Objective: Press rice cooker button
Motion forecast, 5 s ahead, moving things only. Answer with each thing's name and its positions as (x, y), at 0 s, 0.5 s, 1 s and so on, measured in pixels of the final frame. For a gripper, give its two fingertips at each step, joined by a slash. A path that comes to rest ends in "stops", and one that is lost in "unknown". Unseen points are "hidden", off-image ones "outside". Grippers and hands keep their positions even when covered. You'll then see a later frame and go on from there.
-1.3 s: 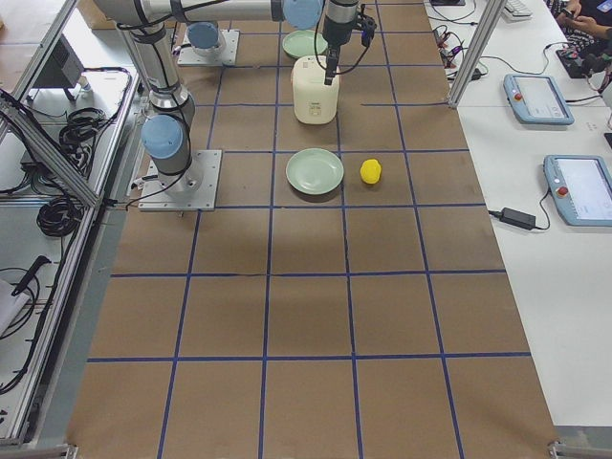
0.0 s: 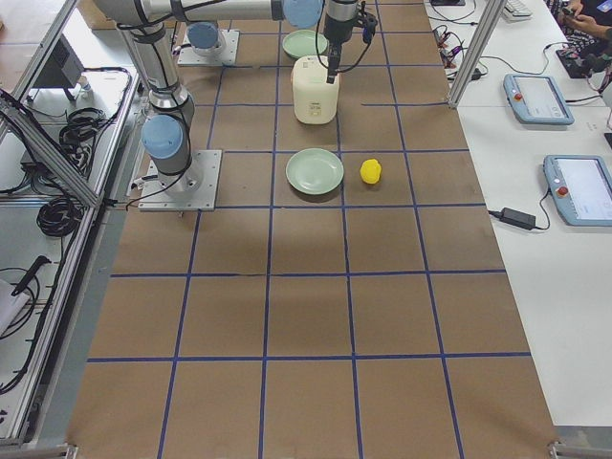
robot gripper: (329, 82)/(332, 82) (325, 74)/(328, 74) (321, 66)/(323, 66) (319, 68)/(320, 68) (317, 74)/(319, 74) (317, 77)/(319, 77) (317, 80)/(319, 80) (322, 74)/(324, 74) (330, 64)/(332, 64) (332, 68)/(335, 68) (335, 72)/(338, 72)

